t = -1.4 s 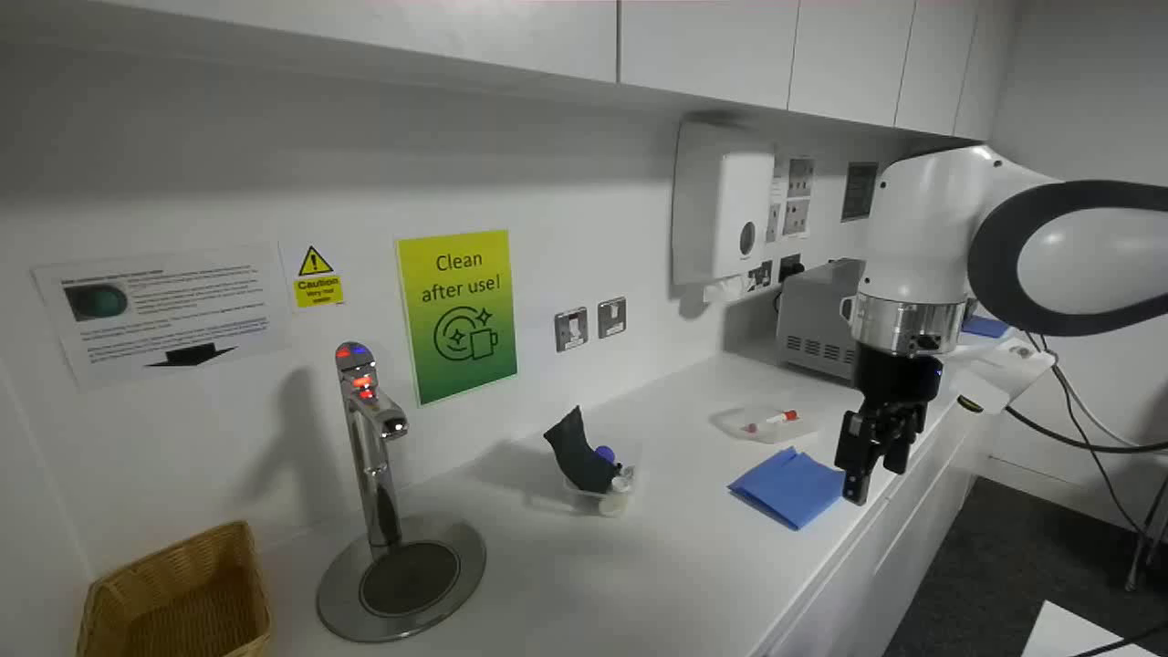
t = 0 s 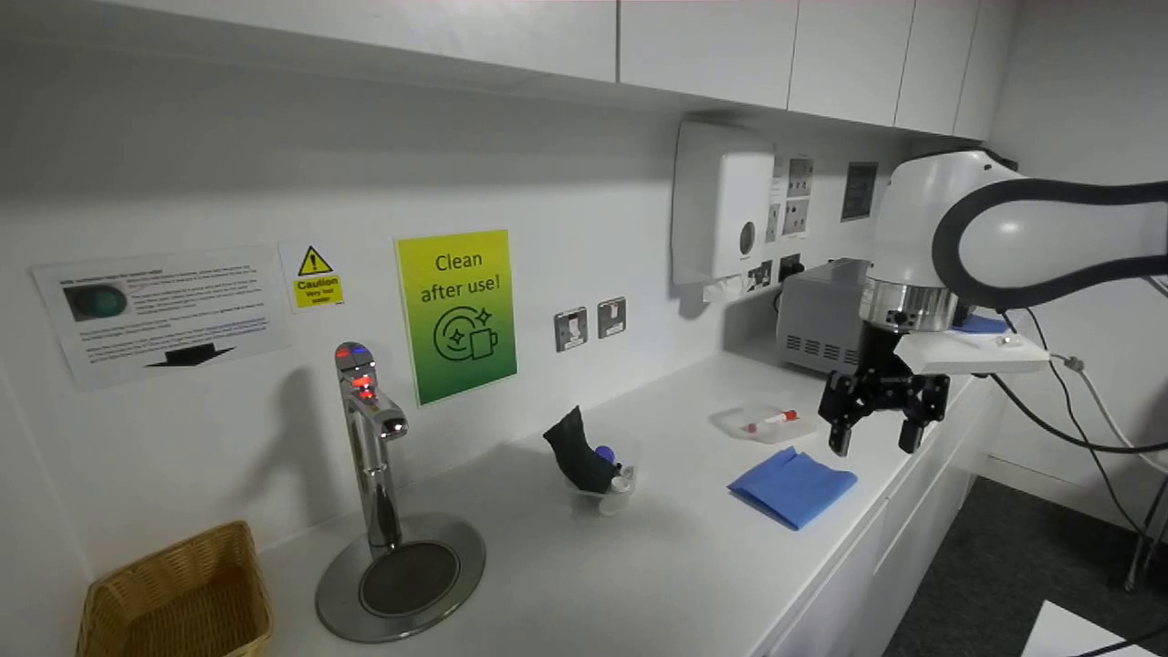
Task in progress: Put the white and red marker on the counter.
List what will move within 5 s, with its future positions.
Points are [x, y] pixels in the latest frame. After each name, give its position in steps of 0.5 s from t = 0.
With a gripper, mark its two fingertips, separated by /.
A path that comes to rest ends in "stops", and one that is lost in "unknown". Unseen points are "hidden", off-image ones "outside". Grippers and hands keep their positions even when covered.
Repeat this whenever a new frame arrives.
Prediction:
gripper: [901, 449]/[839, 452] [903, 424]/[841, 409] [906, 415]/[847, 393] [905, 416]/[846, 394] [892, 409]/[843, 382] [875, 391]/[839, 366] [849, 382]/[819, 359] [836, 385]/[807, 364] [837, 386]/[808, 365] [839, 393]/[809, 372] [814, 392]/[785, 372]

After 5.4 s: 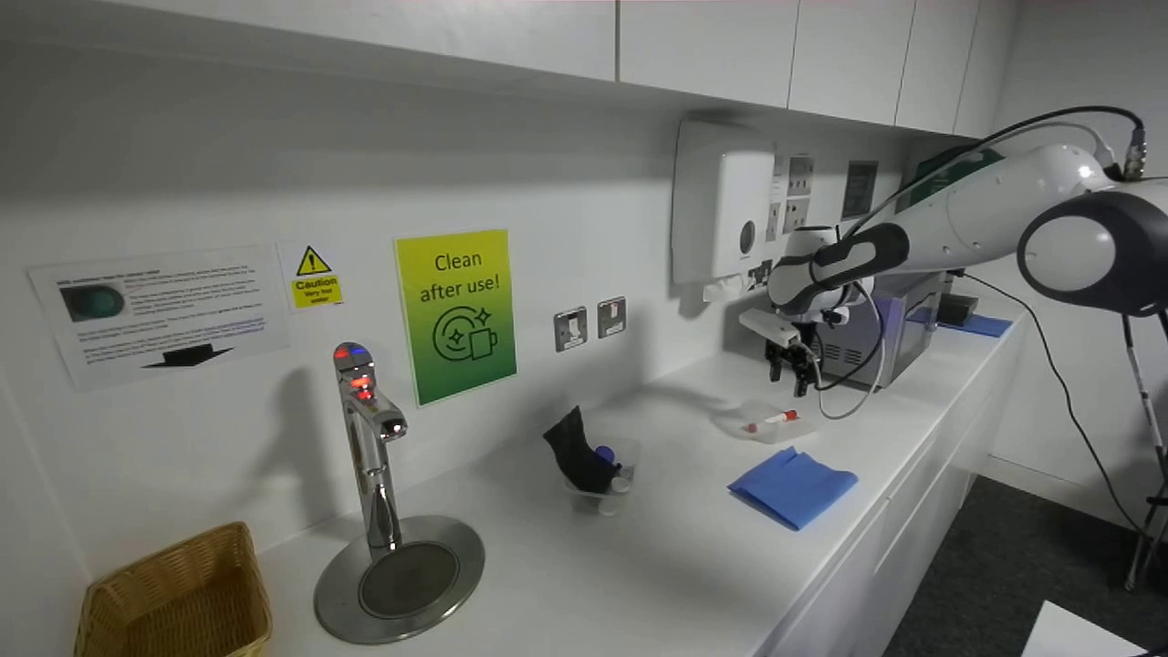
white and red marker: [772, 422] [772, 422] [772, 422] [772, 422] [772, 422] [772, 422] [772, 421] [772, 413] [773, 391] [762, 368] [725, 357]
gripper: [798, 396]/[775, 381] [782, 397]/[774, 392] [776, 410]/[759, 401] [772, 416]/[757, 407] [772, 418]/[757, 410] [773, 424]/[758, 416] [774, 428]/[759, 420] [770, 424]/[763, 421] [772, 392]/[765, 389] [760, 373]/[753, 369] [722, 362]/[714, 358]

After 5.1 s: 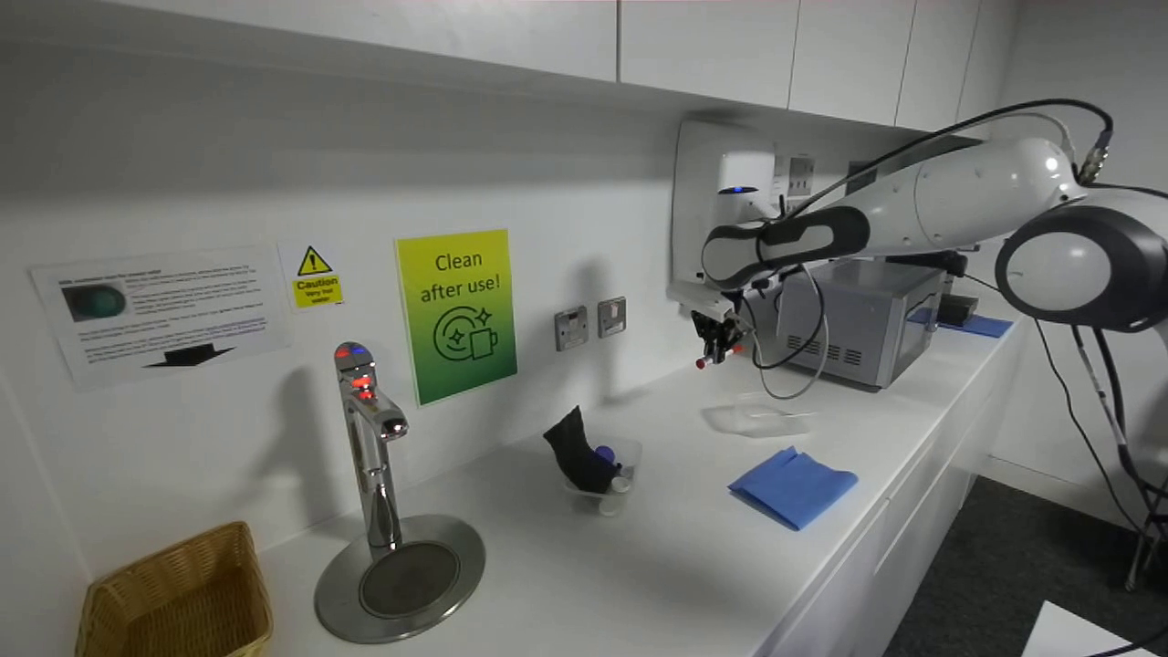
white and red marker: [719, 356] [700, 373] [700, 389] [700, 402] [709, 411] [719, 414] [722, 424] [722, 432] [722, 438] [721, 444] [721, 450]
gripper: [717, 362]/[710, 358] [698, 379]/[690, 376] [700, 396]/[691, 394] [699, 410]/[690, 408] [706, 420]/[698, 416] [719, 420]/[710, 416] [721, 431]/[712, 428] [721, 438]/[712, 435] [719, 443]/[710, 440] [720, 452]/[711, 448] [721, 457]/[712, 453]

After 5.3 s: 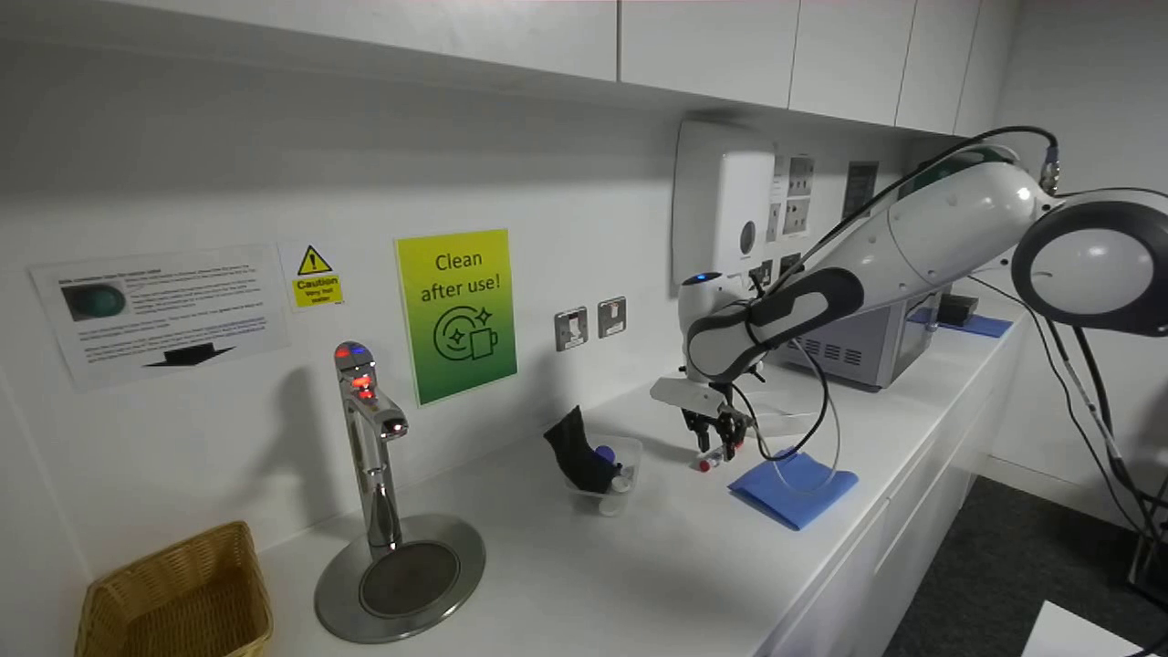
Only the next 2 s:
gripper: [727, 458]/[706, 450] [734, 455]/[698, 441] [734, 412]/[695, 396] [756, 394]/[709, 378] [786, 399]/[734, 383]

